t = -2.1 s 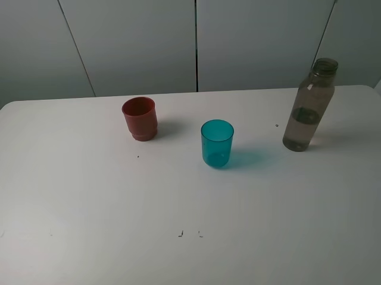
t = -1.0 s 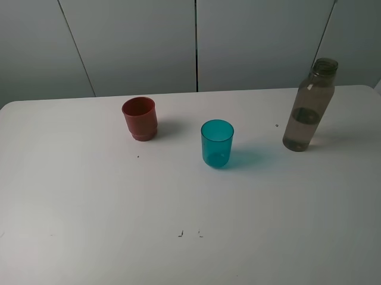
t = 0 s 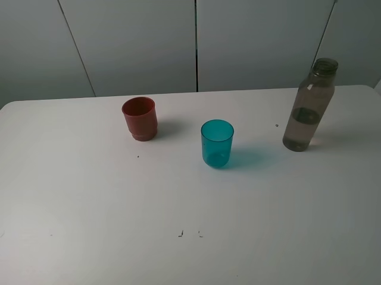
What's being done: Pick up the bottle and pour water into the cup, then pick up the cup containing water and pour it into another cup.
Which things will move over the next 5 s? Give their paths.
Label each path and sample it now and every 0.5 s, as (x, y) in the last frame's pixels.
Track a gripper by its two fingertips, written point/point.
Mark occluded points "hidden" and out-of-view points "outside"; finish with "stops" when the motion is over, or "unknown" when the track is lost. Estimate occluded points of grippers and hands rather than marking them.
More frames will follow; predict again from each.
black robot gripper: outside outside outside (367, 95)/(380, 98) (316, 125)/(352, 125) (301, 131)/(341, 130) (294, 133)/(333, 132) (286, 136)/(327, 133) (282, 127)/(323, 124) (278, 119)/(320, 116) (279, 114)/(318, 112)

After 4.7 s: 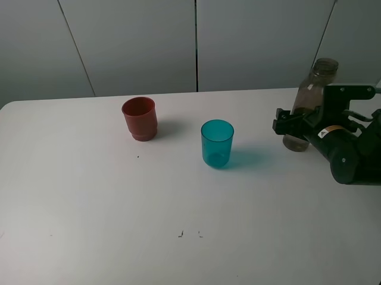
smoky translucent bottle: (310, 105) (309, 105) (308, 105) (305, 102) (294, 84) (282, 66) (264, 75) (246, 89) (250, 88) (256, 87) (255, 88)
black robot gripper: (277, 116)/(318, 113) (281, 112)/(317, 111) (285, 109)/(316, 109) (283, 106)/(313, 105) (271, 92)/(301, 87) (260, 78)/(289, 68) (244, 88)/(269, 72) (231, 102)/(249, 81) (236, 100)/(250, 76) (241, 99)/(254, 74) (245, 101)/(251, 73)

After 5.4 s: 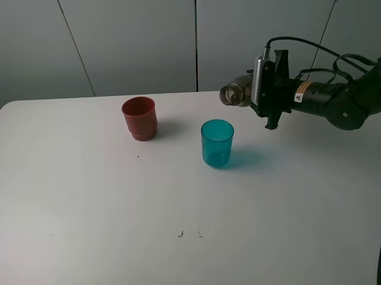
smoky translucent bottle: (255, 90) (255, 91) (255, 91) (253, 91) (252, 91) (251, 91) (250, 91) (249, 88) (248, 83) (248, 81) (248, 79)
black robot gripper: (248, 102)/(248, 71) (251, 102)/(247, 71) (252, 102)/(245, 72) (251, 103)/(243, 72) (250, 103)/(241, 72) (250, 103)/(239, 73) (249, 103)/(237, 74) (250, 99)/(236, 69) (251, 93)/(236, 63) stops

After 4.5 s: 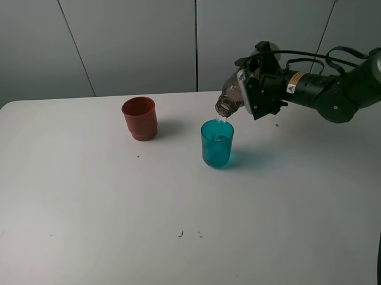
smoky translucent bottle: (248, 81) (248, 79) (248, 78) (247, 82) (247, 85) (250, 80) (279, 59) (274, 63) (273, 69) (272, 73) (272, 73)
black robot gripper: (252, 91)/(235, 63) (252, 90)/(234, 63) (252, 90)/(233, 62) (249, 94)/(233, 66) (243, 97)/(236, 69) (234, 94)/(249, 70) (258, 69)/(284, 59) (255, 69)/(280, 64) (254, 75)/(279, 69) (253, 80)/(278, 73) (251, 83)/(279, 75)

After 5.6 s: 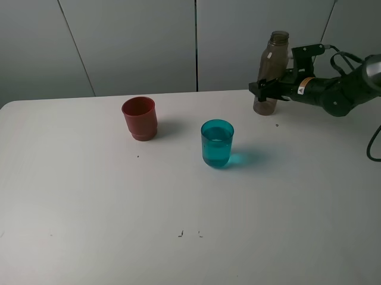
black robot gripper: (249, 87)/(280, 77) (266, 110)/(297, 98) (287, 136)/(318, 123) (307, 163)/(339, 148) (293, 166)/(330, 153) (279, 166)/(321, 147) (251, 164)/(286, 137) (232, 172)/(260, 142) (225, 165)/(250, 136) (220, 164)/(243, 131) (216, 164)/(238, 132)

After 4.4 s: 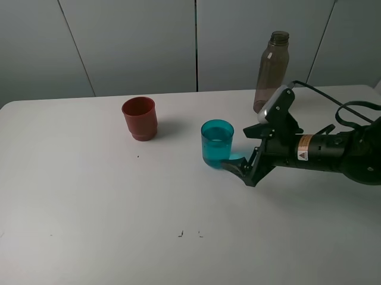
teal translucent cup: (217, 143) (217, 143) (217, 143) (217, 143) (217, 143) (217, 143) (216, 143) (215, 143) (214, 143) (215, 140) (214, 129)
black robot gripper: (221, 163)/(243, 131) (217, 165)/(239, 133) (210, 159)/(230, 128) (206, 160)/(228, 130) (201, 155)/(223, 125) (198, 157)/(221, 126) (196, 155)/(220, 128) (195, 152)/(218, 129) (195, 151)/(218, 129) (196, 147)/(220, 126) (195, 136)/(220, 116)

